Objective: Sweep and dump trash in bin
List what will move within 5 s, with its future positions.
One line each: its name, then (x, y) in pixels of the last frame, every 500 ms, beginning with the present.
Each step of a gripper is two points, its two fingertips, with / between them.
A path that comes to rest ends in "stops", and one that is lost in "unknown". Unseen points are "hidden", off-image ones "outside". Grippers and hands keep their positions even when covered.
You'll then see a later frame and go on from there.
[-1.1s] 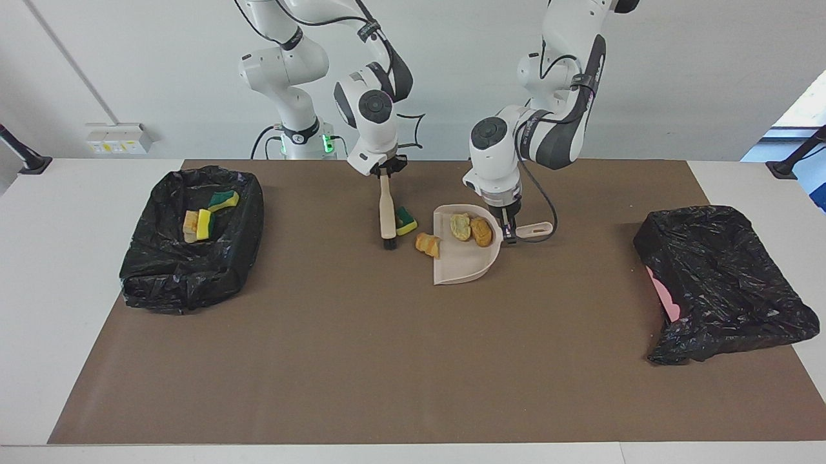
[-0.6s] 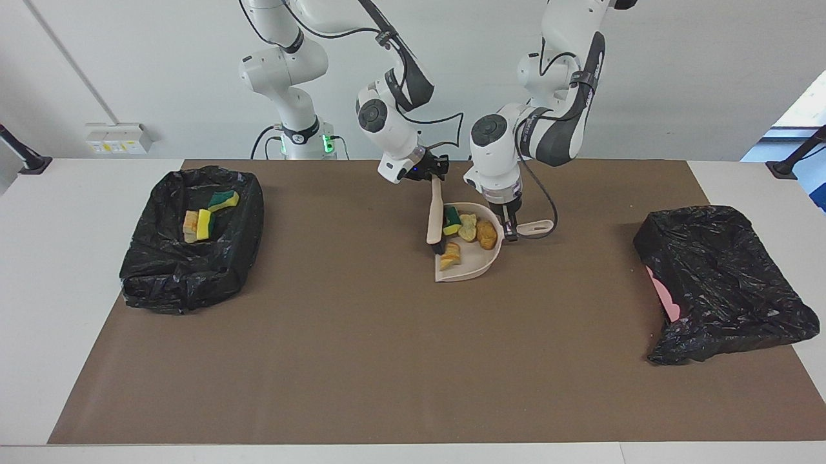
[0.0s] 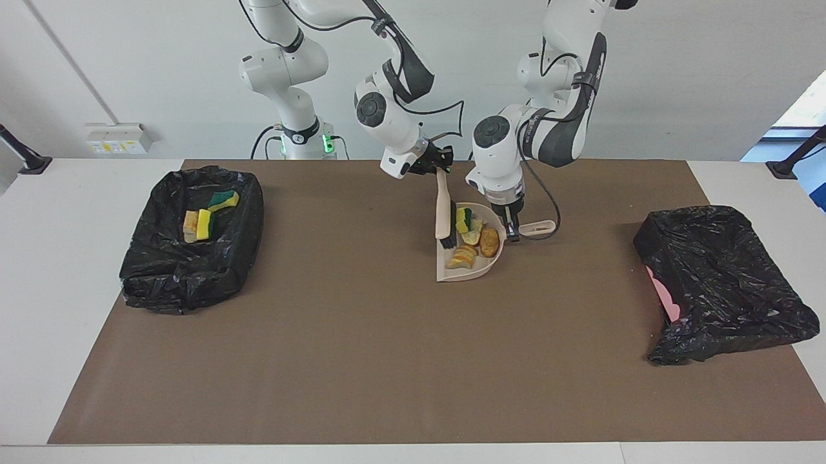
wooden hand brush: (444, 208) (400, 200) (412, 191) (417, 192) stops
beige dustpan: (478, 241) (481, 241) (531, 245) (614, 239) (695, 234) (770, 229) (774, 228) (778, 229) (769, 216) (718, 230) (624, 250)
yellow and green sponge: (463, 219) (462, 214) (507, 215) (584, 209) (660, 204) (728, 204) (734, 203) (716, 208) (681, 223) hidden (671, 228)
croissant piece: (461, 256) (466, 258) (518, 264) (613, 259) (705, 253) (783, 248) (775, 249) (748, 260) (697, 247) hidden (681, 244)
pale yellow food scrap: (472, 231) (475, 232) (523, 235) (604, 228) (682, 221) (760, 214) (758, 214) (728, 227) (713, 265) hidden (709, 276)
brown bread roll: (489, 241) (493, 241) (544, 248) (627, 239) (710, 228) (794, 218) (793, 219) (762, 232) (722, 246) hidden (710, 250)
robot's left gripper: (516, 232)/(517, 241) (523, 234)/(525, 244) (576, 237)/(579, 247) (675, 221)/(684, 231) (756, 201)/(768, 209) outside outside outside outside (731, 187)/(745, 195) (614, 204)/(628, 210)
robot's right gripper: (405, 170)/(414, 167) (380, 167)/(388, 165) (408, 160)/(416, 160) (413, 163)/(422, 162) (411, 168)/(429, 167) (359, 193)/(394, 193) (299, 201)/(339, 205) (213, 176)/(259, 177) (175, 150)/(223, 152) stops

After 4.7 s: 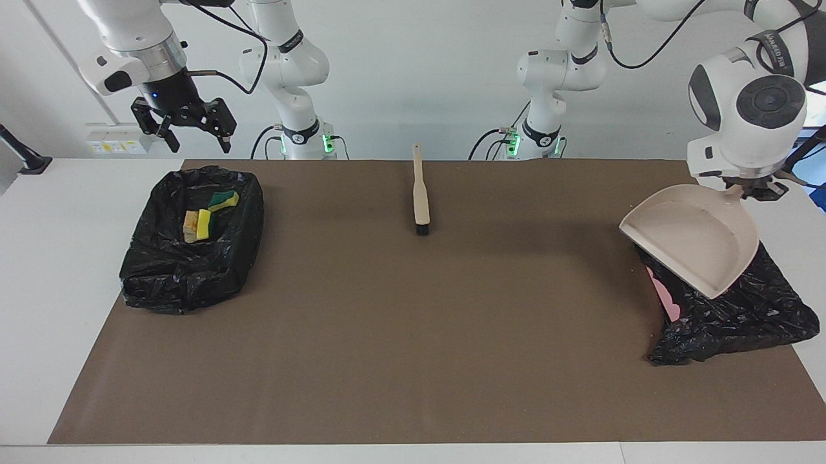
beige dustpan: (696, 237) (590, 256) (488, 291) (453, 305) (433, 316) (429, 317) stops
robot's left gripper: (690, 194)/(704, 201) (576, 215)/(589, 219) (477, 247)/(490, 249) (427, 268)/(439, 268) (425, 276)/(438, 275) (419, 275)/(436, 274) (466, 269)/(507, 266) (561, 218)/(607, 221) (622, 173)/(670, 177) (625, 166)/(672, 171) (624, 164)/(671, 169)

